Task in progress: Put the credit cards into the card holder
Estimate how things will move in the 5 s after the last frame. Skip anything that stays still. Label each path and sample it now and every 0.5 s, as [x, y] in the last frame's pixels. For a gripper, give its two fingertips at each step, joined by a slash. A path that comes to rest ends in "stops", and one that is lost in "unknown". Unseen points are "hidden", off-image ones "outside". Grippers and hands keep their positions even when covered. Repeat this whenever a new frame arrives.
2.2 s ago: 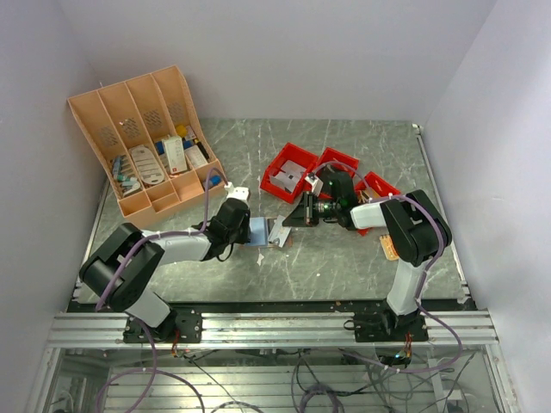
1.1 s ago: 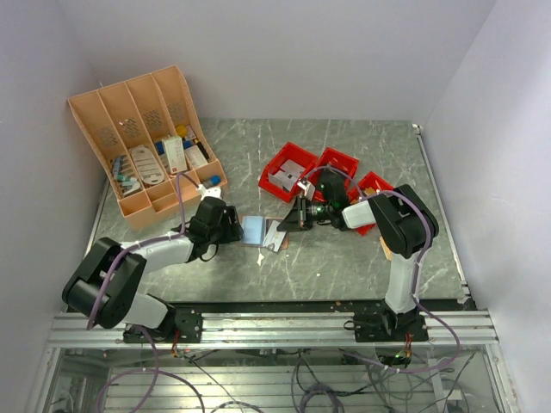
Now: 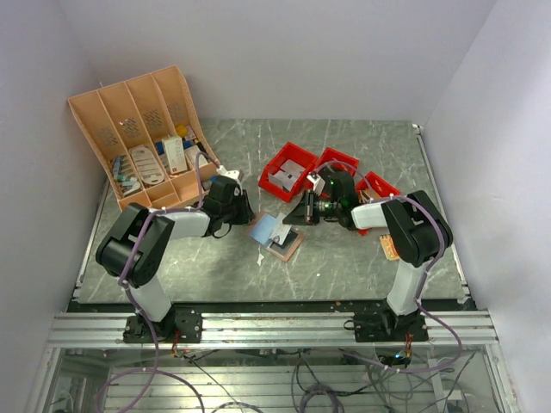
brown card holder with clear sleeves: [275, 236] [277, 244] stops
silver credit card: [281, 229] [287, 233] [287, 238] [285, 241] [283, 243] [282, 245] [281, 246] stops
robot's left gripper: [250, 217]/[255, 217] [249, 242]/[249, 242] [235, 244]/[245, 242] [250, 239]/[257, 237] [252, 246]/[257, 245] stops
robot's right gripper: [283, 221]/[284, 221] [290, 224]/[290, 224] [290, 231]/[291, 231] [288, 233]/[288, 233] [286, 235]/[286, 235] [283, 238]/[283, 238] [282, 238]/[282, 238] [281, 239]/[281, 239] stops

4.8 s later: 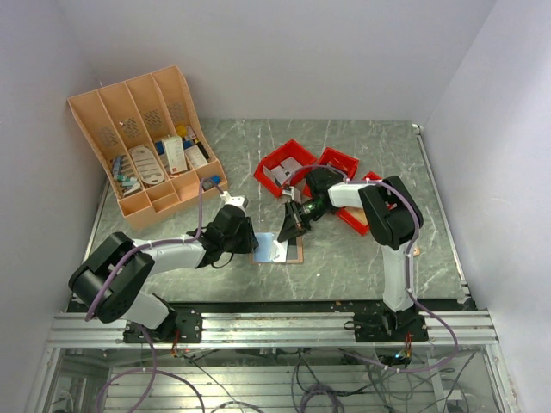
silver credit card: [278, 248] [275, 247] [274, 246] [270, 246] hidden hidden hidden hidden hidden hidden [261, 244]
robot's left gripper: [252, 244]/[257, 244] [252, 243]/[257, 244] [252, 236]/[259, 236] [279, 240]/[285, 240] [291, 246]/[296, 246] [284, 243]/[290, 242] [281, 241]/[289, 240] [274, 238]/[285, 236] [269, 235]/[281, 233] [267, 233]/[281, 232] [259, 231]/[281, 230]
robot's right gripper: [279, 241]/[279, 241] [275, 241]/[276, 241] [273, 239]/[274, 239] [273, 239]/[274, 239] [272, 239]/[274, 239] [272, 238]/[273, 239] [270, 237]/[273, 238] [271, 233]/[275, 235] [274, 229]/[278, 230] [276, 223]/[280, 223] [279, 214]/[282, 211]

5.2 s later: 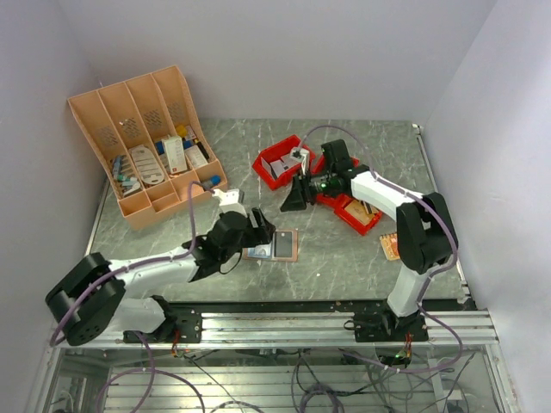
silver credit card: [261, 244] [261, 244] [261, 244] [261, 244] [261, 244] [260, 244] [260, 243] [261, 243] [263, 241] [271, 241] [278, 243]
robot's left gripper: [253, 229]/[274, 227] [246, 226]/[265, 224] [247, 232]/[264, 230] [248, 235]/[261, 233] [248, 238]/[258, 237] [247, 240]/[258, 239] [248, 240]/[259, 239] [249, 242]/[259, 241] [257, 239]/[265, 238] [269, 237]/[277, 236] [281, 240]/[289, 240]
robot's right gripper: [281, 209]/[284, 205] [276, 217]/[276, 211] [273, 229]/[273, 227] [271, 232]/[272, 231] [271, 237]/[271, 236] [270, 241]/[270, 240] [269, 241]/[270, 240] [269, 241]/[269, 240] [269, 242]/[269, 239] [295, 200]/[296, 196] [326, 185]/[328, 181]

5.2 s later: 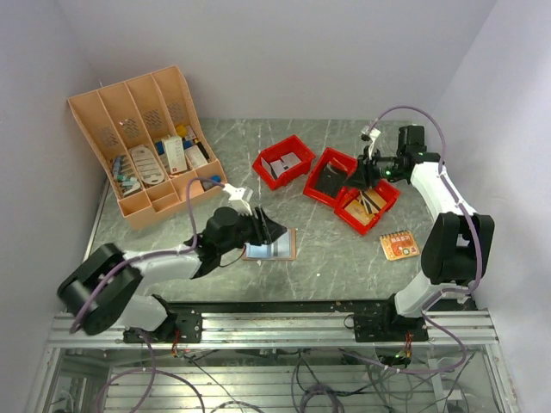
robot's left gripper: [276, 229]/[286, 229] [252, 231]/[265, 231] stops
robot's right gripper: [343, 184]/[347, 180] [364, 200]/[376, 192] [363, 198]/[375, 190] [361, 200]/[373, 193] [371, 195]/[376, 192] [364, 199]/[373, 193] [370, 198]/[375, 195] [377, 191]/[379, 189] [377, 189]/[379, 188] [368, 197]/[376, 192] [377, 192]/[380, 189]

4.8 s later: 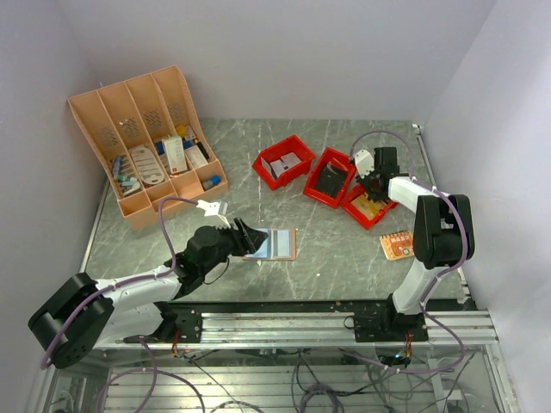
red bin with gold cards: [371, 200] [373, 198] [375, 196] [377, 196] [379, 194] [381, 193] [379, 193] stops
robot's left gripper: [253, 234]/[266, 233] [253, 234]/[266, 233] [252, 234]/[266, 233] [252, 234]/[266, 233] [252, 234]/[266, 234] [252, 235]/[266, 234] [252, 235]/[266, 234] [252, 235]/[266, 234] [252, 235]/[266, 234] [256, 234]/[269, 234] [291, 232]/[300, 232]
robot's right gripper: [374, 194]/[379, 191] [380, 189]/[382, 187] [385, 187]/[388, 185] [392, 182]/[394, 180] [391, 188]/[392, 187] [391, 179]/[392, 179] [380, 187]/[380, 187] [377, 188]/[378, 188] [375, 188]/[376, 188] [365, 193]/[373, 191] [365, 196]/[374, 193]

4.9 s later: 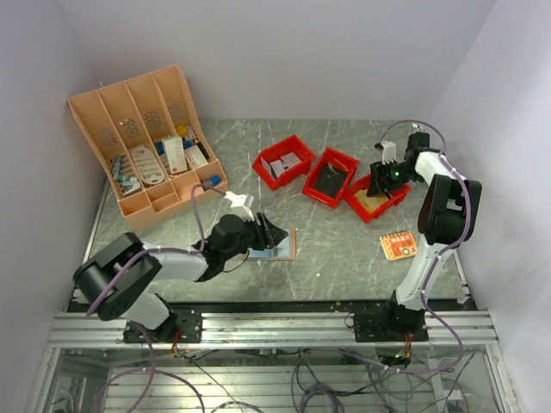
red bin with gold cards: [377, 194] [373, 197] [365, 200] [362, 200] [360, 200] stops
robot's left gripper: [277, 233]/[287, 233] [327, 229]/[335, 229] [339, 228]/[347, 229] [339, 229]/[348, 230] [339, 229]/[347, 229] [337, 226]/[345, 226] [334, 225]/[341, 225] [334, 225]/[341, 225] [337, 222]/[344, 221] stops
robot's right gripper: [367, 195]/[377, 192] [360, 198]/[365, 197] [354, 202]/[357, 202] [348, 203]/[350, 203] [344, 203]/[346, 203] [341, 205]/[343, 204] [341, 204]/[344, 202] [343, 199]/[351, 194] [340, 203]/[347, 199] [340, 201]/[342, 200] [340, 207]/[341, 207]

